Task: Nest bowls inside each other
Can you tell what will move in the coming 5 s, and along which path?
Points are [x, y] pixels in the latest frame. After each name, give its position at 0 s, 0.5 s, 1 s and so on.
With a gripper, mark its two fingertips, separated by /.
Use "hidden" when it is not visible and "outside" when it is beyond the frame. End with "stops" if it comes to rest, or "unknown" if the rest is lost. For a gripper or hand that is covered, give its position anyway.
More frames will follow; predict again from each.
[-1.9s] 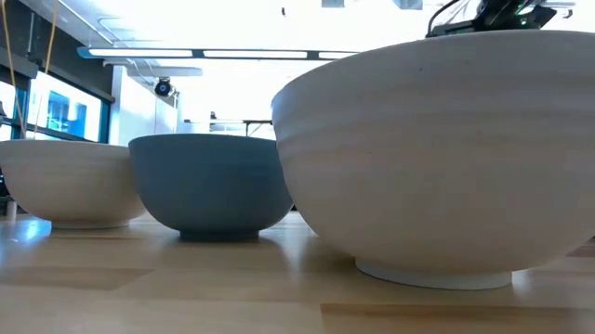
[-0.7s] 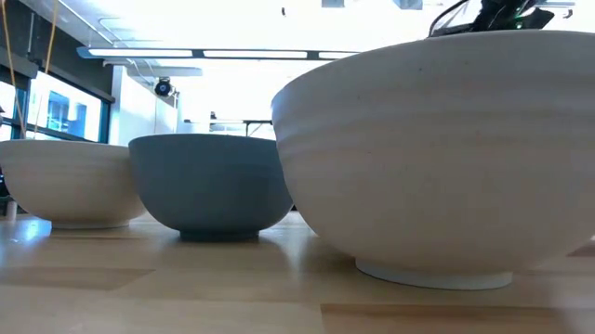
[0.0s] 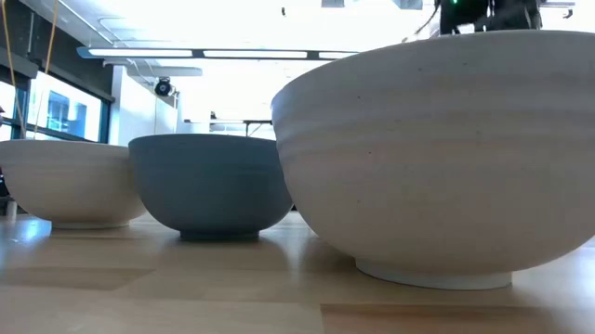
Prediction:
purple bowl: hidden [419, 23] [361, 63] [351, 83] hidden hidden hidden hidden hidden hidden hidden
robot's left gripper: outside outside outside [165, 1]/outside outside outside [161, 7]/outside [142, 81]/[132, 69] [135, 116]/[125, 104] [125, 132]/[114, 120] [105, 154]/[95, 143]
robot's right gripper: [512, 120]/[512, 120] [431, 67]/[431, 67] [376, 104]/[376, 104] [368, 115]/[368, 115] [369, 131]/[369, 131] [379, 149]/[379, 149] [353, 122]/[357, 127] [324, 32]/[324, 42] outside outside outside

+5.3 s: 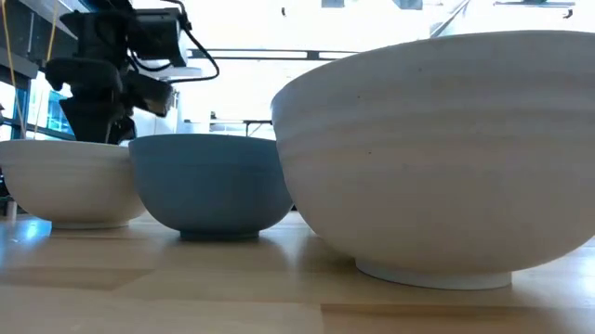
beige bowl: [78, 181] [80, 174] [109, 128] [191, 48] [255, 35] [302, 28] [324, 32] [341, 41] [334, 72] [327, 91] [324, 101]
robot's left gripper: [103, 176]/[93, 168] [104, 176]/[104, 176] [133, 141]/[133, 140] [206, 67]/[206, 67] [266, 63]/[266, 63] [310, 51]/[310, 51] [328, 64]/[328, 64] [339, 64]/[339, 64] [333, 105]/[333, 105] [320, 112]/[320, 112] [317, 112]/[317, 112]

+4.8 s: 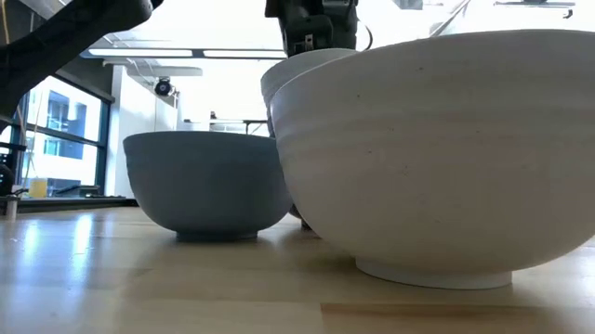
beige bowl: [322, 94] [326, 111] stops
robot's left gripper: [316, 112]/[316, 112] [322, 112]/[322, 107] [329, 113]/[329, 104] [297, 97]/[294, 86] [276, 6]/outside outside outside outside outside outside outside
robot's right gripper: outside outside outside outside [498, 9]/[489, 24] [540, 39]/[530, 55] outside/[593, 68] outside outside outside outside

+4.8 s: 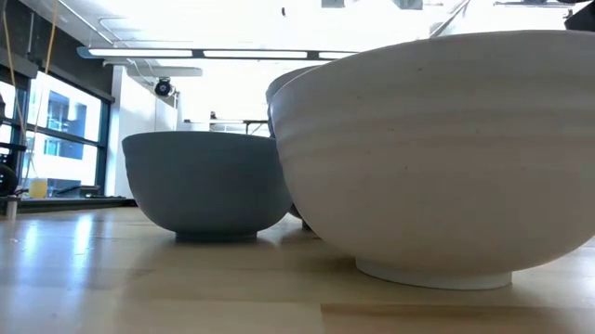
magenta bowl: hidden hidden hidden hidden [490, 0] [429, 6] [354, 28] [332, 57] [327, 79] stops
robot's right gripper: outside outside outside outside [525, 45]/[525, 45] [418, 45]/[418, 45] [348, 65]/[348, 65] [339, 93]/[339, 93] [337, 109]/[337, 109] stops

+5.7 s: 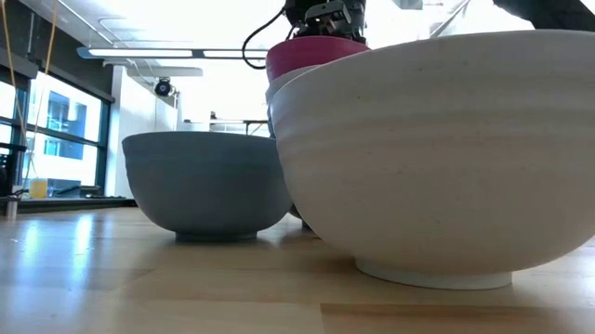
beige bowl: [327, 107] [327, 107] [346, 89] [340, 102] stops
magenta bowl: [325, 80] [325, 77] [347, 79] [339, 94] [336, 93] stops
robot's left gripper: outside outside outside outside outside outside outside outside [151, 48]/[137, 32] [161, 91]/[151, 71] [165, 146]/[160, 129]
robot's right gripper: [337, 109]/[337, 109] [336, 108]/[336, 108] [359, 129]/[359, 129] [347, 120]/[347, 120] [341, 114]/[346, 120] [343, 88]/[348, 97] [342, 96]/[342, 97] [344, 98]/[344, 99] outside/[338, 3] outside outside

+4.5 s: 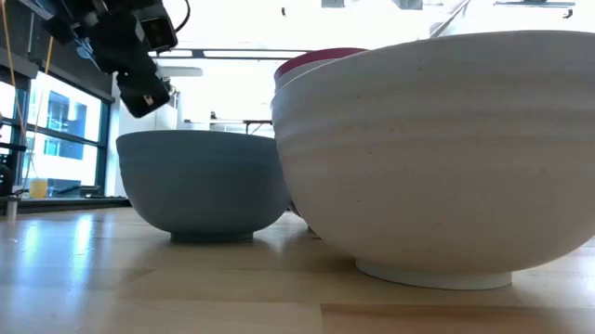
blue-gray bowl: [206, 181] [206, 181] [206, 181] [197, 177] [171, 160] [165, 122] [184, 42] [257, 2] [313, 28] [327, 56] [326, 55]
robot's left gripper: [161, 91]/[151, 71] [165, 146]/[160, 129] [171, 171]/[167, 155] [174, 170]/[172, 161] [176, 167]/[175, 166] [186, 143]/[186, 143] [192, 66]/[192, 66] [254, 15]/[254, 15] [314, 52]/[314, 52] [318, 80]/[318, 80] [318, 76]/[318, 76]

